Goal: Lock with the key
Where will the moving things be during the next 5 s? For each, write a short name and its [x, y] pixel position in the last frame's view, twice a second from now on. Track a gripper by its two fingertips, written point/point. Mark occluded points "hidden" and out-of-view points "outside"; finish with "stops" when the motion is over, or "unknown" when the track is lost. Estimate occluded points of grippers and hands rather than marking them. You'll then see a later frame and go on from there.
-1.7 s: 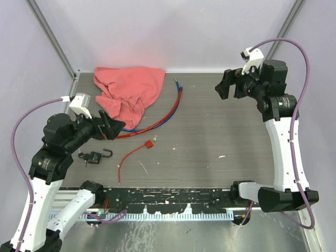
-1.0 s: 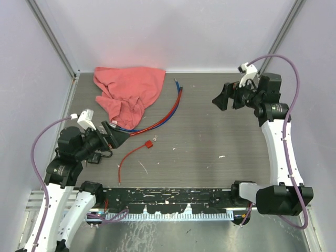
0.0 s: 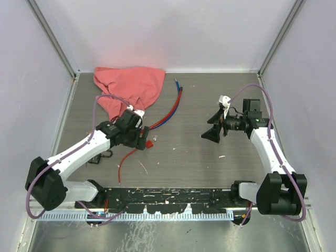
red cable padlock: [133, 153] [133, 153] [133, 153] [133, 153] [135, 155] [142, 159] [152, 156] [164, 153] [172, 151] [174, 150] [175, 150]
small silver keys: [155, 139] [155, 139] [155, 139] [155, 139] [154, 139] [153, 135] [161, 133] [172, 131] [178, 129] stops
robot's left gripper: [130, 142]/[144, 146] [136, 145]/[146, 149] [140, 145]/[144, 147] [141, 146]/[144, 147] [142, 147]/[145, 148] [144, 148]/[144, 148] [153, 144]/[153, 145] [167, 139]/[167, 139] [174, 138]/[174, 138] [175, 137]/[175, 137] [170, 139]/[179, 142]
robot's right gripper: [202, 135]/[208, 122] [202, 138]/[207, 124] [202, 138]/[207, 125] [202, 138]/[207, 125] [202, 139]/[207, 125] [202, 139]/[206, 125] [199, 137]/[202, 125] [189, 130]/[194, 124] [181, 128]/[185, 126] [177, 131]/[179, 130] [178, 131]/[179, 131]

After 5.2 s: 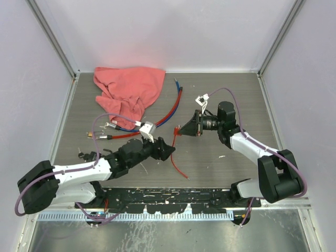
red cable padlock: [175, 150] [177, 153] [179, 155] [180, 145] [179, 142] [178, 142] [173, 141] [165, 144] [160, 149] [158, 151] [156, 152]
small silver keys: [179, 127] [179, 130] [180, 133] [182, 122] hidden hidden [180, 116] [179, 121] [178, 128] [178, 131] [178, 134]
robot's left gripper: [164, 142]/[174, 146] [182, 143]/[183, 145] [182, 144]/[184, 146] [176, 141]/[181, 145] [164, 132]/[176, 137] [172, 127]/[181, 130] [180, 129]/[180, 129] [171, 129]/[172, 129] [171, 142]/[171, 142] stops
robot's right gripper: [178, 132]/[178, 131] [179, 136]/[179, 134] [180, 138]/[179, 137] [181, 133]/[181, 131] [184, 117]/[186, 117] [183, 120]/[185, 121] [182, 122]/[184, 123] [187, 127]/[193, 119] [188, 131]/[187, 119] [179, 133]/[179, 129] [178, 132]/[178, 132]

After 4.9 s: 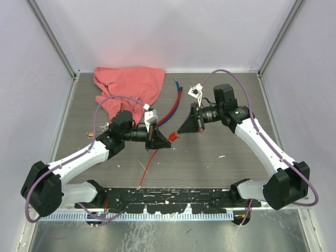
red cable padlock: [158, 152] [150, 151] [151, 154] [158, 155] [160, 156] [160, 156] [165, 151] [172, 145] [177, 139] stops
robot's left gripper: [171, 144]/[171, 144] [163, 143]/[163, 144] [165, 147]/[165, 147] [172, 148]/[172, 148] [175, 149]/[175, 150] [175, 148]/[175, 151] [152, 136]/[161, 149] [106, 130]/[124, 133] [101, 131]/[119, 131] [103, 121]/[120, 122] [103, 124]/[120, 125]
robot's right gripper: [178, 132]/[178, 132] [175, 136]/[175, 136] [183, 128]/[188, 123] [183, 145]/[177, 126] [177, 145]/[173, 134] [176, 144]/[174, 140] [186, 134]/[186, 130] [193, 131]/[193, 127] [195, 129]/[195, 125] stops

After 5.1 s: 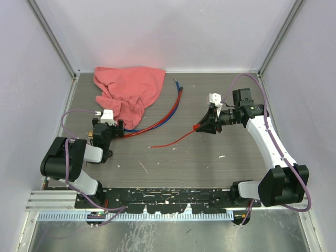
red cable padlock: [180, 138] [180, 138] [180, 138] [180, 138] [180, 139] [180, 139] [180, 139] [180, 139] [179, 139] [178, 132] [177, 123]
robot's left gripper: [103, 124]/[120, 125] [103, 124]/[120, 125] [103, 124]/[120, 125] [103, 124]/[120, 125] [103, 124]/[120, 125] [103, 124]/[120, 125] [103, 124]/[120, 125] [103, 124]/[120, 125] [103, 124]/[120, 125] [97, 104]/[116, 104] [120, 117]/[130, 114]
robot's right gripper: [197, 129]/[197, 125] [197, 129]/[197, 125] [197, 129]/[197, 125] [196, 129]/[197, 126] [196, 129]/[197, 126] [196, 130]/[196, 126] [196, 130]/[196, 126] [196, 130]/[196, 126] [196, 130]/[196, 126] [197, 127]/[197, 123] [198, 114]/[198, 110]

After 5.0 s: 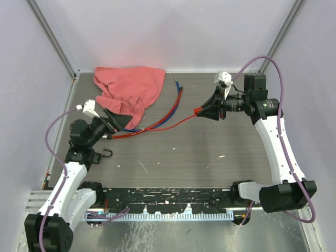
red cable padlock: [177, 122] [178, 118] [179, 114] [179, 111] [178, 112] [176, 117] [177, 123] [178, 130] [180, 131] [181, 130] [183, 129]
robot's left gripper: [122, 119]/[131, 115] [137, 123]/[138, 118] [149, 124]/[153, 117] [149, 117]/[153, 110] [152, 113]/[153, 112] [162, 113]/[162, 113] [168, 124]/[168, 124] [171, 129]/[171, 130] [176, 131]/[176, 132] [177, 132]/[177, 132] [179, 131]/[179, 132]
robot's right gripper: [198, 113]/[198, 109] [198, 103]/[199, 101] [196, 104]/[197, 103] [196, 105]/[197, 104] [196, 105]/[197, 104] [197, 111]/[197, 109] [191, 126]/[191, 123] [190, 125]/[189, 122] [187, 118]/[187, 116] [186, 115]/[186, 113] [184, 113]/[184, 112]

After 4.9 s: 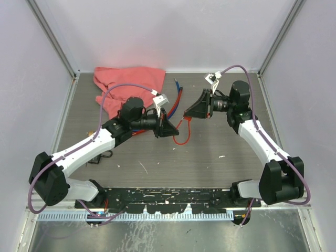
red cable padlock: [183, 129] [183, 128] [184, 127] [185, 125] [185, 125] [186, 125] [186, 124] [187, 119] [189, 118] [191, 117] [193, 113]
robot's left gripper: [179, 132]/[179, 133] [179, 130]/[179, 130] [178, 130]/[179, 131] [180, 130]/[180, 130] [181, 131]/[181, 131] [182, 130]/[182, 130] [182, 128]/[182, 128] [183, 122]/[183, 122] [184, 121]/[185, 121] [188, 119]/[188, 119] [191, 114]/[191, 114]
robot's right gripper: [184, 114]/[184, 112] [183, 111]/[183, 110] [184, 110]/[184, 109] [183, 107]/[183, 107] [182, 107]/[183, 107] [182, 108]/[183, 108] [182, 106]/[182, 105] [182, 101]/[182, 101] [182, 100]/[183, 100] [183, 98]/[184, 97] [185, 95]/[185, 94]

